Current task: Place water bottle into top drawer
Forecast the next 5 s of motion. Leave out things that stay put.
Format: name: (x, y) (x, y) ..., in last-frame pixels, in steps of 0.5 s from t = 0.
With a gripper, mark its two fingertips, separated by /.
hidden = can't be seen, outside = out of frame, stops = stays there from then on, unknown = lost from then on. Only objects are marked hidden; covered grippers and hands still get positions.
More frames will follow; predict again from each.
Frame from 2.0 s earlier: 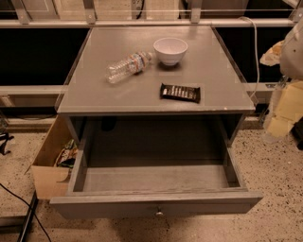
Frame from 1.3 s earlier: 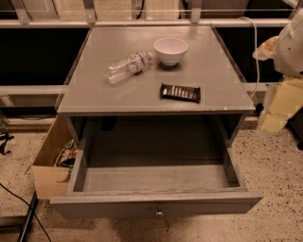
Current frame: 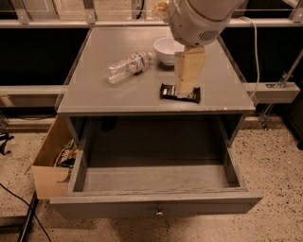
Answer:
robot gripper: (183, 95)/(154, 12) (181, 94)/(152, 10) (168, 84)/(139, 8) (150, 75)/(120, 6) (132, 70)/(101, 9) (129, 70)/(99, 14) (135, 72)/(106, 19) (143, 75)/(116, 25) (147, 78)/(123, 31) (143, 78)/(123, 36) (138, 78)/(123, 41)

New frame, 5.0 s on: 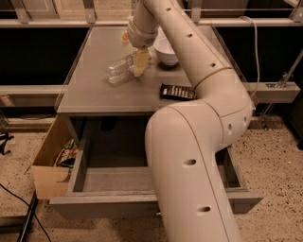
clear plastic water bottle: (128, 67) (128, 67) (127, 67) (126, 66) (126, 66) (127, 65) (130, 62) (143, 33) (155, 4) (154, 5) (161, 10)
robot gripper: (138, 78)/(123, 41) (135, 76)/(122, 44) (133, 74)/(123, 48) (132, 73)/(124, 53) (131, 72)/(124, 55) (132, 72)/(124, 55) (135, 68)/(127, 52) (148, 42)/(143, 26) (160, 15)/(159, 0) (160, 16)/(159, 0) (167, 23)/(167, 0)

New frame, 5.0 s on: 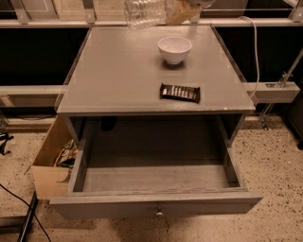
clear plastic water bottle: (161, 10) (188, 32) (219, 58) (223, 85) (198, 107) (176, 121) (171, 126) (172, 132) (176, 145) (178, 156) (175, 159)
robot gripper: (167, 23)/(167, 0) (193, 46)/(191, 15) (224, 72)/(223, 42) (229, 102)/(231, 69) (204, 121)/(205, 91) (183, 133)/(181, 107) (178, 138)/(174, 113) (179, 143)/(175, 119) (182, 155)/(178, 133) (183, 165)/(180, 144) (180, 168)/(177, 148)

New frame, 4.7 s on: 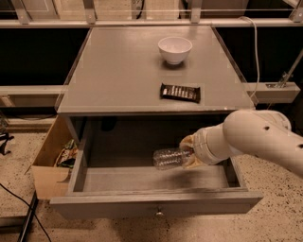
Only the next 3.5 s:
clear plastic water bottle: (178, 157) (174, 160) (173, 159) (172, 157) (172, 157) (173, 156) stops
robot gripper: (182, 166)/(179, 146) (179, 169)/(176, 149) (177, 168)/(175, 149) (177, 166)/(175, 147) stops

